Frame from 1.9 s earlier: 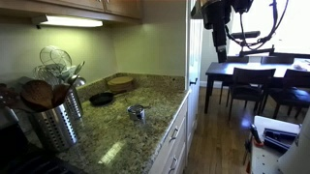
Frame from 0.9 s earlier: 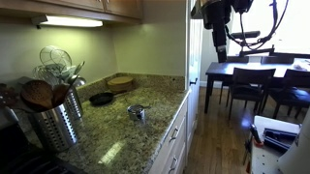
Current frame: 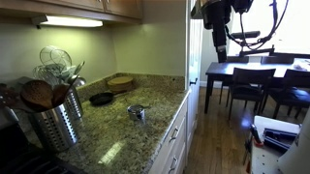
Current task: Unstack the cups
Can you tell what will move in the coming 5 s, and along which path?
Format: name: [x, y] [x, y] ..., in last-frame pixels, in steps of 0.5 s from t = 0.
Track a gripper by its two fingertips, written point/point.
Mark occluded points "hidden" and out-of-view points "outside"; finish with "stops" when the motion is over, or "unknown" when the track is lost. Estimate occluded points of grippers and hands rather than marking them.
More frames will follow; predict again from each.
gripper: [221, 62]/[222, 60] [221, 62]/[222, 60] [220, 62]/[220, 61] [206, 66]/[204, 68] [191, 75]/[190, 82] [181, 81]/[180, 92] [172, 83]/[169, 96] [162, 87]/[160, 102] [155, 90]/[153, 105] [151, 95]/[150, 110] [147, 96]/[145, 111]

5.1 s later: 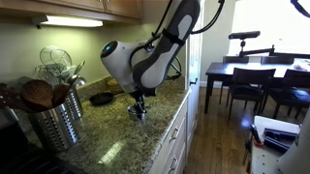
large steel measuring cup: [137, 113] [136, 111] [136, 110] [135, 109] [135, 108] [135, 107] stops
small steel measuring cup: [137, 111] [136, 110] [136, 108] [135, 107] [135, 107] [135, 105] stops
gripper: [146, 97]/[145, 111] [145, 97]/[144, 112] [147, 99]/[146, 107] [148, 101]/[148, 103] [148, 100]/[148, 102] [146, 97]/[146, 98] [144, 94]/[143, 95] [142, 88]/[142, 89] [146, 86]/[144, 94] [148, 87]/[146, 102] [149, 90]/[147, 105]

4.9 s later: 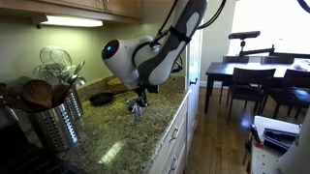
small steel measuring cup: [134, 103] [134, 103] [134, 103] [134, 103] [134, 103] [134, 103] [133, 102] [132, 96] [131, 90] [131, 94] [136, 98]
gripper: [148, 89]/[147, 104] [149, 91]/[147, 106] [146, 90]/[144, 104] [145, 92]/[144, 107] [146, 94]/[145, 104] [146, 97]/[146, 100] [146, 97]/[146, 99] [146, 92]/[146, 94] [145, 87]/[145, 89] [146, 93]/[146, 95] [152, 96]/[151, 98]

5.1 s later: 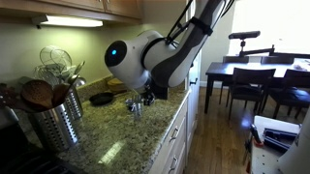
small steel measuring cup: [138, 99] [146, 102] [149, 104] [150, 106] [151, 109] [152, 112] [152, 113] [152, 115] [153, 116] stops
gripper: [154, 96]/[153, 98] [161, 98]/[161, 101] [164, 100]/[164, 102] [165, 102]/[165, 104] [167, 105]/[167, 107] [167, 108]/[168, 110] [166, 108]/[166, 111] [166, 107]/[166, 111] [165, 103]/[165, 115] [163, 96]/[163, 113] [163, 88]/[162, 104]

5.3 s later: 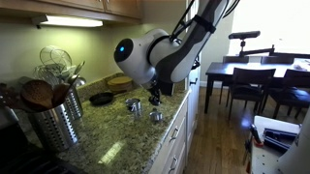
gripper: [162, 86]/[159, 102] [156, 86]/[149, 100] [150, 80]/[139, 91] [144, 80]/[130, 88] [142, 86]/[125, 92] [142, 93]/[126, 98] [143, 97]/[127, 102] [142, 100]/[126, 105] [140, 102]/[125, 106] [137, 106]/[129, 108] [136, 106]/[131, 108]

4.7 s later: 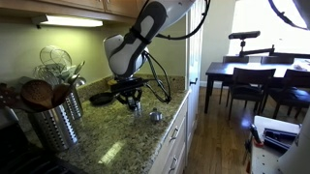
gripper: [136, 106]/[131, 108] [136, 106]/[131, 108] [137, 106]/[132, 107] [137, 105]/[132, 107] [137, 104]/[132, 106] [138, 104]/[133, 105] [141, 102]/[129, 106] [142, 101]/[129, 106] [141, 103]/[135, 106] [140, 103]/[136, 105] [139, 103]/[137, 104]

